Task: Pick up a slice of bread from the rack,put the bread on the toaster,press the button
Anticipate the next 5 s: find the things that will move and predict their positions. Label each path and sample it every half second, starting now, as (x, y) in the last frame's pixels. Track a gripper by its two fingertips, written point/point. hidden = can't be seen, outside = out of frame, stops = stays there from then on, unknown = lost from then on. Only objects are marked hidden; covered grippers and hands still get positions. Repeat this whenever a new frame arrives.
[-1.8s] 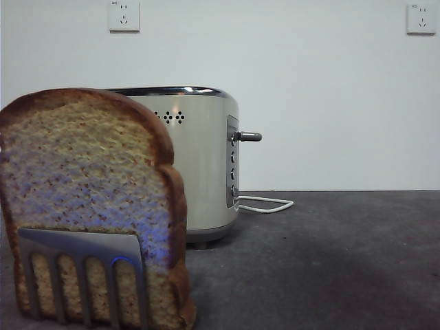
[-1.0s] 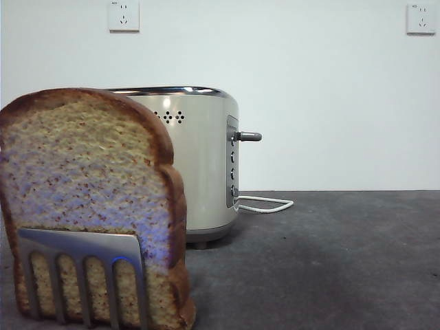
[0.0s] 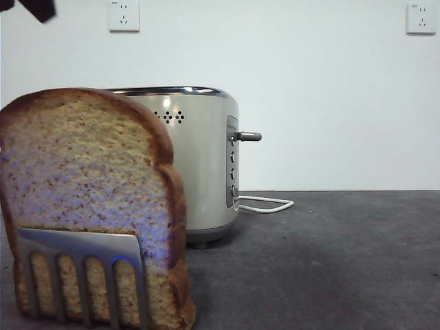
slice of bread: (95, 208) (95, 208) (95, 208) (95, 208) (100, 168) (137, 39) (106, 2) (107, 26) (120, 36) (131, 67) (134, 81)
left gripper: (5, 9)/(48, 20) (6, 69)/(100, 73) (15, 105)/(106, 106) (48, 135)/(84, 129) (66, 97)/(84, 92) outside outside outside (104, 3)/(110, 2) (118, 37)/(122, 36) (124, 53)/(127, 51)

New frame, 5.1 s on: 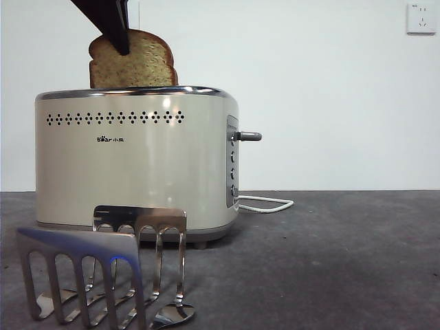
slice of bread: (135, 82) (135, 102) (133, 102) (133, 102) (133, 102) (133, 102) (133, 130) (133, 138) (133, 138) (133, 138) (133, 112)
gray toaster lever: (250, 137) (250, 140) (250, 140) (250, 140) (250, 140) (250, 140) (250, 165) (250, 178) (250, 179) (250, 179) (250, 147)
left gripper: (124, 54)/(128, 52) (126, 46)/(133, 39) outside outside outside outside outside outside outside outside outside
right gripper: outside outside outside (324, 54)/(326, 58) (264, 94)/(266, 98) (251, 125)/(253, 129) (250, 157)/(252, 160) (250, 170)/(252, 174) (249, 172)/(251, 175) (246, 171)/(248, 173) (251, 139)/(253, 142)

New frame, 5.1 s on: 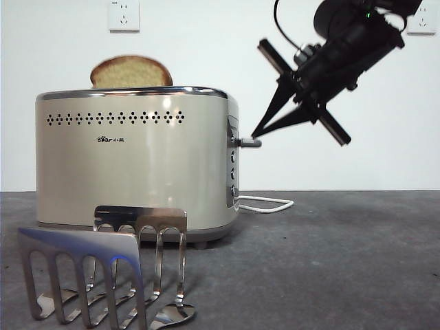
right gripper: (252, 135)/(254, 138) (296, 6)/(298, 10) outside outside outside outside outside outside outside outside outside

